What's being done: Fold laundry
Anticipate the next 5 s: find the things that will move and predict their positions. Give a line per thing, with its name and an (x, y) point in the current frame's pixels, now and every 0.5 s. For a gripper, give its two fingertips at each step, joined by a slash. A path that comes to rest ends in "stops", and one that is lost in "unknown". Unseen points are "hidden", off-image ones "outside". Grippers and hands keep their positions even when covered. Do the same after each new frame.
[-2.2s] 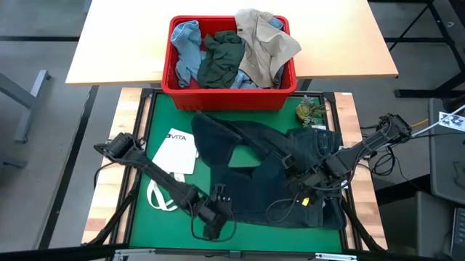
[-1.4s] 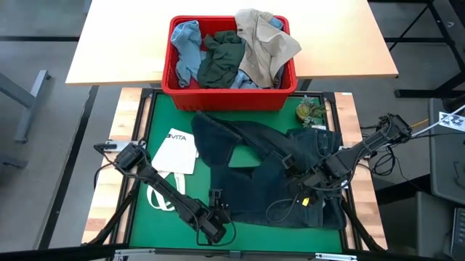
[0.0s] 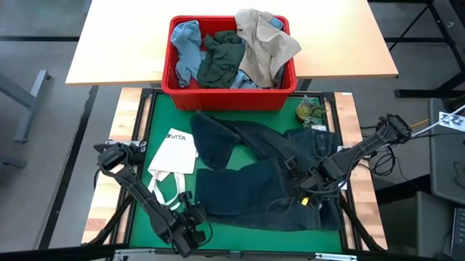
left gripper: (196, 210)/(199, 212) (193, 211)/(197, 214) (199, 215)/(208, 217) (203, 216)/(211, 218) (204, 219)/(207, 220) (198, 228)/(201, 230) stops
right gripper: (293, 186)/(295, 188) (289, 188)/(291, 191) (288, 188)/(291, 191) (288, 188)/(291, 191) (288, 188)/(291, 191) (284, 188)/(288, 194) (280, 211)/(287, 219) (273, 220)/(283, 225) (271, 222)/(282, 226) (273, 224)/(279, 227) (276, 227)/(278, 229)

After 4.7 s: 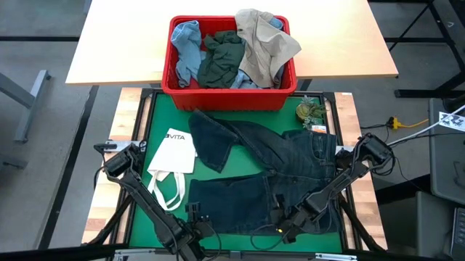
left gripper: (199, 228)/(202, 229) (199, 228)/(202, 229) (199, 227)/(204, 229) (203, 225)/(211, 227) (215, 219)/(226, 222) (214, 208)/(225, 210) (205, 193)/(215, 193) (197, 181)/(206, 179) (196, 183)/(205, 180) stops
right gripper: (275, 225)/(278, 226) (276, 229)/(279, 231) (275, 228)/(281, 231) (275, 224)/(282, 228) (275, 214)/(282, 220) (273, 203)/(281, 211) (271, 192)/(278, 201) (269, 183)/(276, 191) (269, 180)/(274, 188) (267, 178)/(272, 186) (267, 178)/(270, 183)

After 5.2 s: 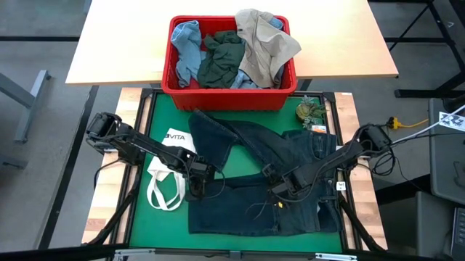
left gripper: (198, 182)/(201, 181) (195, 180)/(198, 179) (196, 178)/(199, 177) (195, 178)/(201, 176) (198, 183)/(207, 181) (190, 205)/(202, 203) (187, 221)/(199, 219) (188, 225)/(199, 223) (188, 226)/(196, 224) (189, 226)/(193, 225) (187, 227)/(191, 226)
right gripper: (267, 179)/(269, 182) (269, 175)/(271, 178) (270, 173)/(272, 175) (270, 172)/(273, 178) (268, 177)/(274, 185) (270, 203)/(277, 211) (271, 216)/(280, 222) (272, 219)/(281, 224) (273, 220)/(280, 224) stops

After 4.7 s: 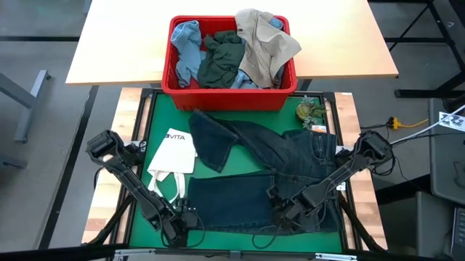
left gripper: (189, 226)/(192, 225) (186, 227)/(190, 227) (190, 214)/(199, 211) (205, 185)/(216, 181) (214, 170)/(224, 167) (216, 169)/(223, 167) (218, 170)/(221, 168) (205, 153)/(208, 152) (191, 139)/(193, 137) (185, 136)/(187, 133) (185, 136)/(187, 133)
right gripper: (275, 221)/(278, 223) (273, 223)/(275, 225) (270, 221)/(276, 225) (270, 218)/(277, 224) (270, 217)/(278, 223) (270, 217)/(278, 223) (270, 217)/(278, 223) (268, 214)/(275, 221) (255, 195)/(261, 204) (233, 164)/(237, 176) (220, 148)/(224, 160)

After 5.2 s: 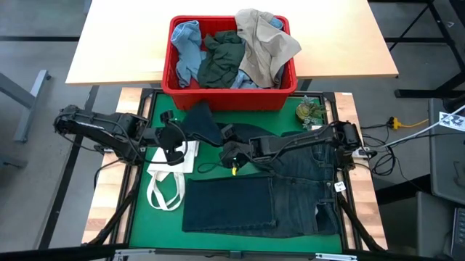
left gripper: (185, 136)/(187, 133) (184, 129)/(186, 127) (182, 118)/(185, 116) (180, 109)/(183, 107) (181, 108)/(183, 106) (182, 101)/(184, 98) (186, 84)/(188, 81) (189, 83)/(190, 79) (186, 93)/(179, 77) (182, 104)/(168, 75) (185, 111)/(164, 72)
right gripper: (218, 146)/(222, 158) (212, 148)/(215, 154) (205, 145)/(207, 148) (200, 137)/(201, 140) (198, 133)/(200, 136) (198, 125)/(200, 127) (221, 106)/(223, 109) (215, 123)/(216, 126) (205, 120)/(206, 123) (195, 116)/(197, 119) (192, 110)/(193, 114)

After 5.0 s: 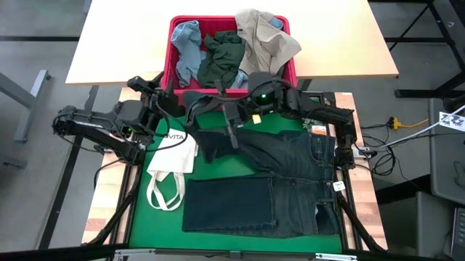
left gripper: (185, 111)/(164, 72) (186, 111)/(163, 71) (195, 114)/(191, 96) (206, 157)/(204, 145) (199, 174)/(199, 163) (197, 173)/(196, 163) (195, 168)/(196, 163) (194, 165)/(195, 163) (194, 166)/(195, 164) (193, 167)/(195, 166) (194, 161)/(196, 160)
right gripper: (192, 110)/(193, 114) (211, 107)/(224, 123) (239, 102)/(256, 123) (246, 116)/(258, 133) (246, 141)/(251, 153) (246, 148)/(251, 159) (248, 152)/(251, 158) (247, 153)/(249, 155) (241, 143)/(243, 146) (234, 133)/(236, 136) (234, 133)/(236, 136)

